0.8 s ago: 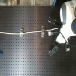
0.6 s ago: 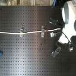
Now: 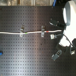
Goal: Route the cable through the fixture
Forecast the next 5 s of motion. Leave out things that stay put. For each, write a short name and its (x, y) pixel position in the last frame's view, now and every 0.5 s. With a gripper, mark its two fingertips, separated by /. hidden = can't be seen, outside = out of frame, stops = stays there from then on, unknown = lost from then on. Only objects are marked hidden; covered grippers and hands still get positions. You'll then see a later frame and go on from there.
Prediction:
white cable with red and green marks: (31, 33) (31, 33) (30, 33) (29, 33) (29, 33) (28, 33) (28, 33) (29, 33) (29, 33) (30, 33) (31, 32)
robot's right gripper: (63, 33)/(63, 32) (63, 32)/(63, 32) (61, 33)/(61, 32) (60, 33)/(61, 32) (59, 32)/(60, 32) (59, 32)/(59, 32) (59, 32)/(59, 31) (60, 32)/(60, 32) (60, 32)/(60, 31) (62, 32)/(63, 32) (62, 32)/(63, 32)

